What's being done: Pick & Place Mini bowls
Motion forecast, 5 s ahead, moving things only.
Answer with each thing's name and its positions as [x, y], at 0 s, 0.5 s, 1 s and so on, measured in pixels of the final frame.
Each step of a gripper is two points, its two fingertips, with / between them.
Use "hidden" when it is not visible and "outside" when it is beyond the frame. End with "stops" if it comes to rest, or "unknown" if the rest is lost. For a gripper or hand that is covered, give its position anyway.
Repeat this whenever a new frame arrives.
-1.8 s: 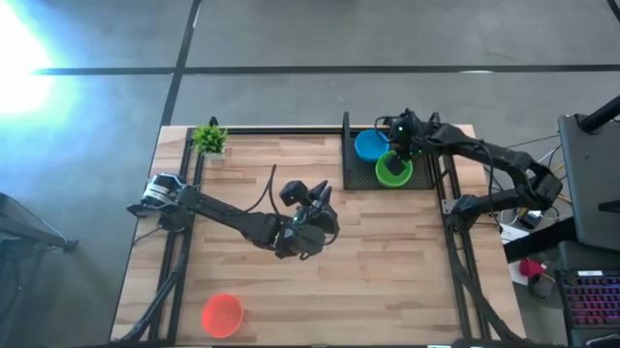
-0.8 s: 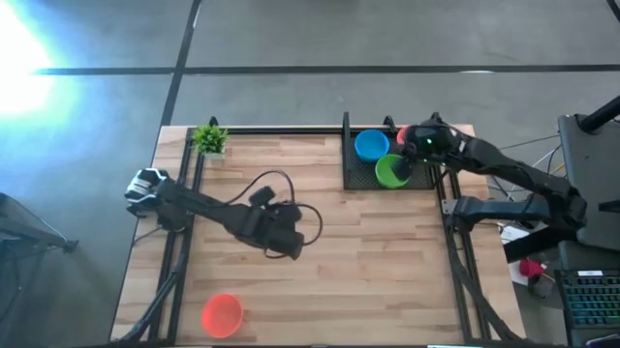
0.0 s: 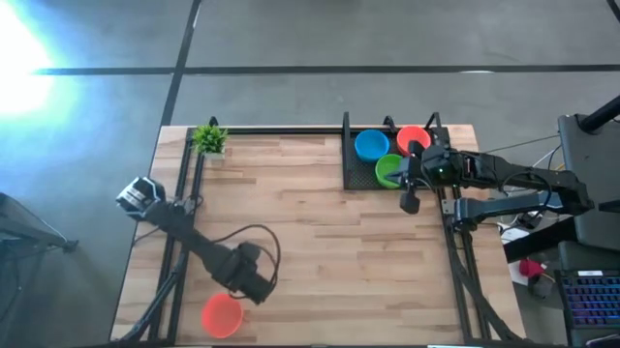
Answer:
red mini bowl: [222, 315] [222, 315] [222, 315] [223, 312] [232, 300] [260, 249] [303, 196] [316, 160] [320, 162] [325, 163] [326, 162]
robot's left gripper: [238, 275]/[243, 279] [241, 310]/[246, 313] [238, 311]/[243, 314] [241, 313]/[246, 315] [247, 307]/[248, 307] [271, 267]/[271, 267] [305, 215]/[305, 215] [316, 176]/[316, 176] [321, 176]/[321, 176] stops
robot's right gripper: [384, 178]/[384, 178] [385, 178]/[385, 178] [385, 178]/[385, 178] [385, 178]/[385, 178] [384, 178]/[384, 177] [380, 173]/[380, 173] [374, 170]/[374, 169] [367, 162]/[367, 162] [364, 163]/[364, 163] [363, 167]/[364, 160] [353, 173]/[354, 164]

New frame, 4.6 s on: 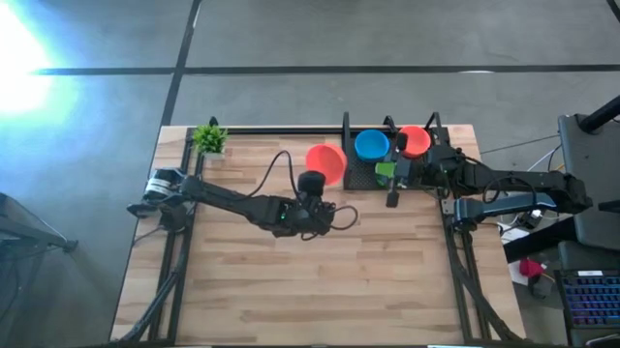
red mini bowl: [325, 163] [326, 162] [326, 161] [325, 159] [324, 159] [325, 159] [332, 156] [356, 150] [384, 144] [404, 137] [409, 134]
robot's left gripper: [322, 177]/[322, 177] [323, 178]/[323, 178] [317, 171]/[317, 171] [316, 170]/[316, 170] [314, 173]/[314, 173] [316, 175]/[316, 175] [317, 174]/[315, 176] [317, 177]/[316, 180] [324, 185]/[325, 189] stops
robot's right gripper: [362, 170]/[364, 162] [352, 171]/[353, 162] [348, 167]/[350, 158] [342, 160]/[344, 152] [341, 155]/[344, 149] [343, 151]/[343, 150] [345, 148]/[345, 148] [372, 121]/[372, 121] [399, 120]/[399, 119] [410, 125]/[410, 125] [417, 121]/[417, 121]

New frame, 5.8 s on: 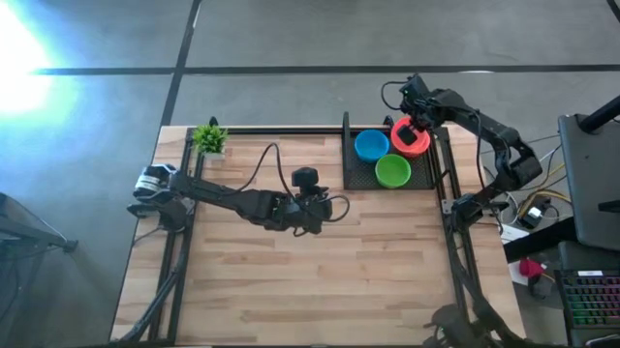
robot's left gripper: [326, 186]/[327, 191] [326, 186]/[326, 191] [325, 187]/[325, 192] [325, 187]/[325, 192] [323, 185]/[323, 188] [303, 175]/[303, 175] [274, 178]/[274, 178] [257, 181]/[257, 181] [244, 178]/[244, 178] [230, 173]/[230, 173] [219, 170]/[219, 170]
robot's right gripper: [418, 124]/[418, 124] [419, 124]/[419, 124] [417, 126]/[421, 122] [420, 125]/[424, 121] [416, 123]/[416, 122] [391, 147]/[391, 147] [385, 207]/[385, 207] [401, 229]/[401, 229] [416, 226]/[416, 226] [433, 223]/[433, 223] [455, 218]/[455, 218]

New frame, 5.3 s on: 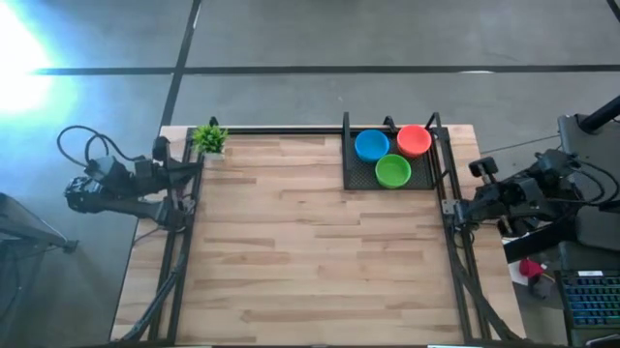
robot's left gripper: [214, 168]/[214, 168] [204, 166]/[204, 166] [204, 170]/[204, 170] [223, 182]/[223, 182] [235, 191]/[235, 191] [242, 197]/[242, 197] [244, 201]/[244, 201] stops
robot's right gripper: [468, 214]/[468, 214] [480, 209]/[480, 209] [473, 210]/[472, 209] [433, 215]/[433, 215] [407, 215]/[407, 214] [398, 220]/[398, 220] stops

